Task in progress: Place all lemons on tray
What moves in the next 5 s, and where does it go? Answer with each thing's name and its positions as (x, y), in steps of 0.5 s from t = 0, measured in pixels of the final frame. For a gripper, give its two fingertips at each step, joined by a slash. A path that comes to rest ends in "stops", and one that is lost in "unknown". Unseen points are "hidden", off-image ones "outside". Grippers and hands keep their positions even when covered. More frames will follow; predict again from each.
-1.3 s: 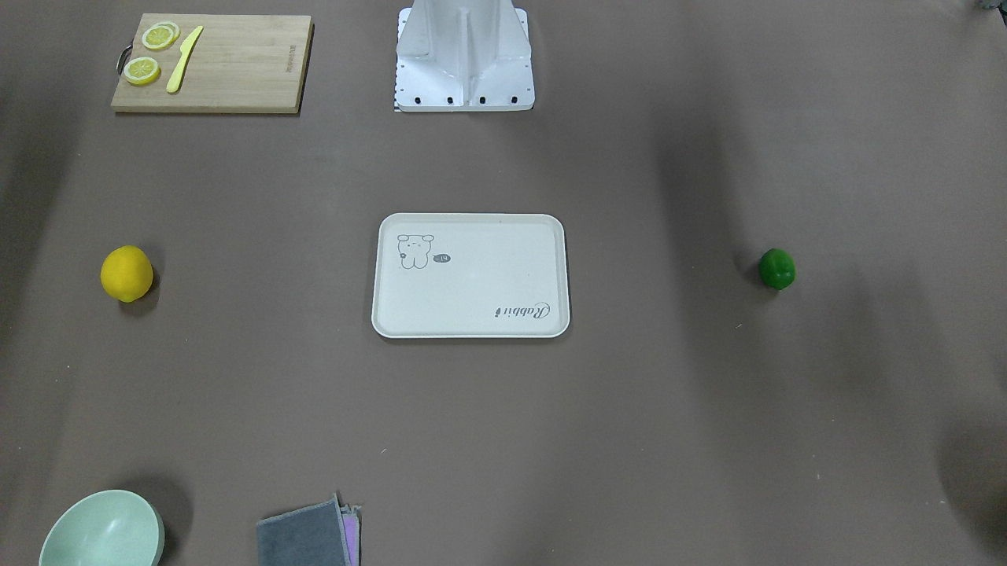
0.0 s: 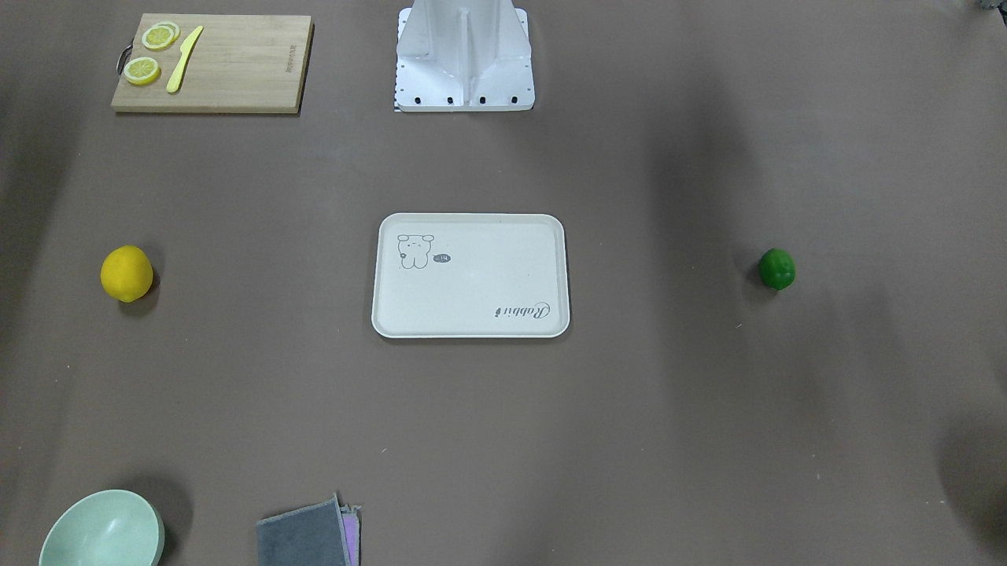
yellow lemon: (126, 274) (126, 274) (126, 274) (126, 274) (126, 274) (126, 274) (126, 273) (127, 272) (129, 271) (176, 283) (245, 301)
green lime: (776, 269) (776, 269) (776, 269) (776, 269) (776, 269) (776, 269) (777, 267) (795, 251) (813, 235) (783, 234) (732, 239)
robot's left gripper: outside outside/(983, 191) (940, 230)/(887, 241) (859, 251)/(807, 263) (830, 257)/(780, 268) (809, 266)/(764, 278) (796, 267)/(760, 276) (794, 253)/(770, 259) (828, 232)/(801, 239) (819, 234)/(788, 242) (725, 235)/(693, 245)
robot's right gripper: outside outside outside (69, 266)/(8, 271) (115, 273)/(53, 281) (140, 270)/(80, 279) (155, 266)/(97, 274) (174, 260)/(119, 269) (166, 259)/(127, 265) (182, 262)/(142, 266) (299, 294)/(259, 298)

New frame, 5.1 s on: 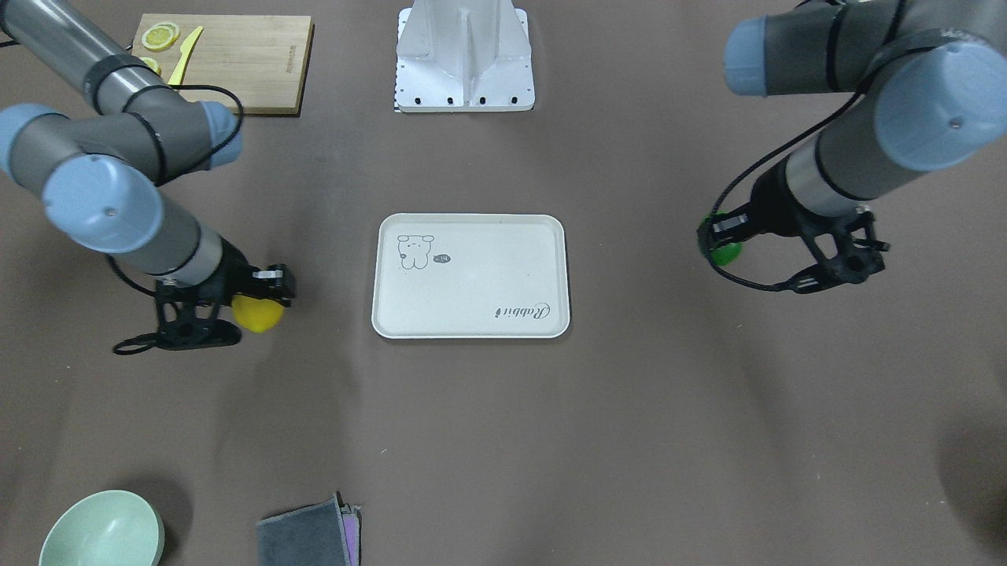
yellow lemon: (258, 305) (355, 306) (415, 294) (419, 272) stops
green lime: (722, 241) (634, 251) (570, 264) (550, 275) (547, 280) (544, 286) stops
robot's left gripper: (700, 235)/(669, 245) (630, 249)/(600, 260) (578, 257)/(548, 268) (564, 268)/(536, 279) (559, 275)/(531, 285) (557, 284)/(529, 294) (583, 278)/(532, 297) (701, 260)/(646, 274) (848, 247)/(791, 257) (991, 219)/(934, 227) outside
robot's right gripper: (331, 303)/(291, 306) (424, 313)/(388, 315) (440, 289)/(405, 289) (442, 263)/(404, 262) (408, 268)/(354, 265) (202, 288)/(147, 278) outside outside outside outside outside

